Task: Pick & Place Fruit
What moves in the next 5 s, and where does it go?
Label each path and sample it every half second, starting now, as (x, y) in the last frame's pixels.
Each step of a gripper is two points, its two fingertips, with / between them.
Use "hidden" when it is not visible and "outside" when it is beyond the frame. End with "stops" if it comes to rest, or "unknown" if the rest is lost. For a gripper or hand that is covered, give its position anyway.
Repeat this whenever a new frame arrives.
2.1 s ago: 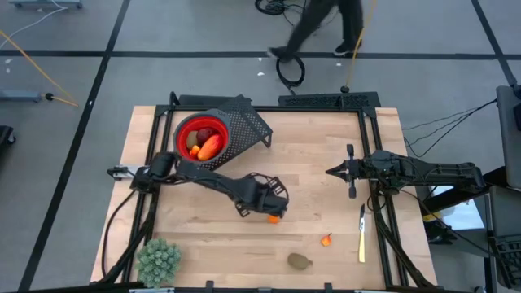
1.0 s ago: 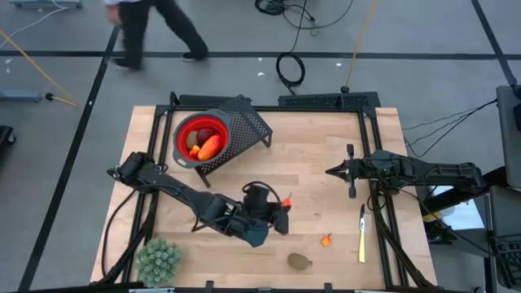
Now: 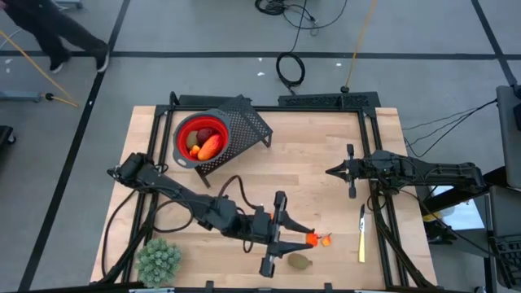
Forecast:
red-orange small pepper: (312, 239) (307, 228) (308, 225) (309, 213) (285, 193) (255, 167) (237, 151) hidden hidden hidden hidden
robot's left gripper: (314, 234)/(313, 247) (308, 218)/(306, 231) (309, 221)/(308, 233) (309, 212)/(313, 217) (286, 196)/(292, 199) (259, 169)/(265, 171) (220, 145)/(227, 147) (208, 133)/(215, 135) (194, 133)/(202, 134) (185, 141)/(192, 141) (186, 145)/(193, 144)

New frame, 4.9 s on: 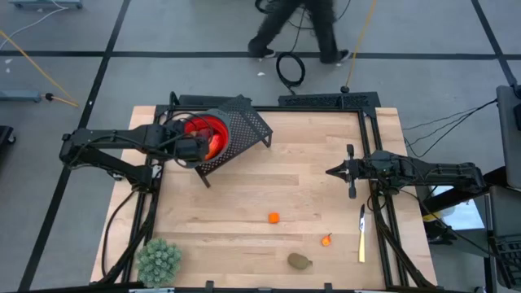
robot's left gripper: (186, 144)/(193, 144) (186, 144)/(193, 145) (186, 144)/(193, 145) (182, 142)/(196, 142) (217, 134)/(226, 136) (257, 170)/(261, 174) (280, 202)/(280, 202) (288, 208)/(288, 208) (287, 211)/(287, 211) (279, 214)/(279, 214) (275, 214)/(276, 214)

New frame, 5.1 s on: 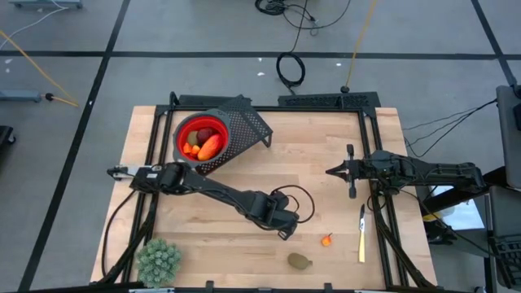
blocky orange pepper: hidden hidden hidden hidden hidden (278, 199) (279, 193) (298, 201) (309, 224) (310, 194) (299, 161)
robot's left gripper: (275, 216)/(275, 216) (274, 214)/(282, 221) (269, 214)/(283, 226) (267, 212)/(281, 223) (271, 214)/(278, 219) (276, 202)/(283, 208) (275, 183)/(281, 190) (302, 194)/(305, 206) (317, 219)/(314, 234) (316, 187)/(318, 201) (300, 152)/(304, 156)

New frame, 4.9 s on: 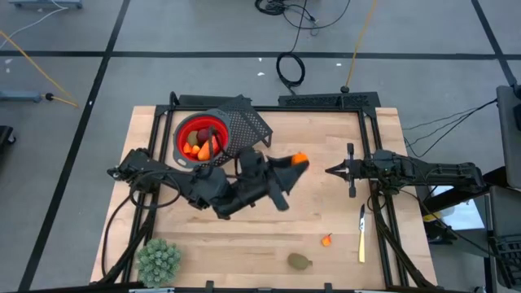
robot's left gripper: (302, 155)/(307, 161) (299, 159)/(305, 164) (278, 168)/(286, 170) (237, 158)/(245, 160) (220, 123)/(229, 126) (209, 105)/(218, 108) (208, 127)/(216, 129) (208, 129)/(216, 132) (211, 128)/(219, 132) (207, 130)/(217, 135) (209, 130)/(223, 138)

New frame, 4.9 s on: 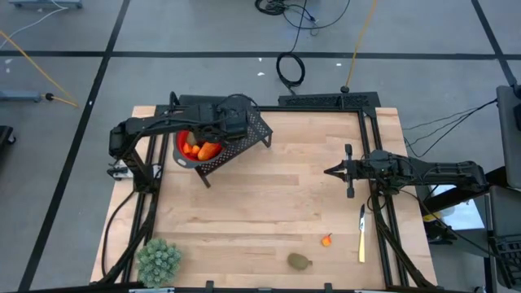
robot's left gripper: (207, 131)/(220, 138) (222, 137)/(236, 146) (246, 176)/(257, 188) (252, 187)/(262, 200) (241, 172)/(248, 186) (227, 169)/(232, 184) (218, 170)/(220, 185) (215, 172)/(216, 189) stops
robot's right gripper: (324, 172)/(324, 172) (325, 182)/(325, 182) (334, 205)/(334, 205) (339, 222)/(339, 222) (334, 231)/(334, 231) (334, 238)/(330, 233) (332, 244)/(323, 236) (329, 245)/(320, 236) (331, 247)/(322, 238) (329, 245)/(323, 239) (325, 248)/(320, 243)

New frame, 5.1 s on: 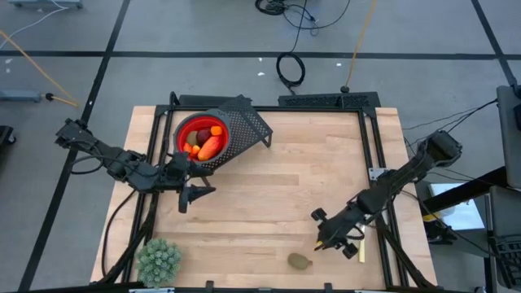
yellow-orange small pepper with stem: (321, 243) (304, 215) (299, 186) (301, 168) (303, 163) (300, 164) (296, 166) (291, 168) stops
robot's left gripper: (215, 174)/(216, 189) (221, 175)/(222, 189) (243, 175)/(247, 188) (265, 164)/(274, 178) (282, 160)/(293, 172) (287, 159)/(299, 170) (287, 158)/(299, 170) (287, 157)/(299, 169) (287, 158)/(298, 169) (292, 163)/(295, 167) (292, 164)/(295, 167)
robot's right gripper: (322, 250)/(317, 244) (301, 220)/(299, 213) (294, 189)/(295, 181) (298, 168)/(300, 162) (299, 162)/(302, 156) (297, 164)/(300, 159) (292, 168)/(294, 163) (288, 169)/(290, 164) stops

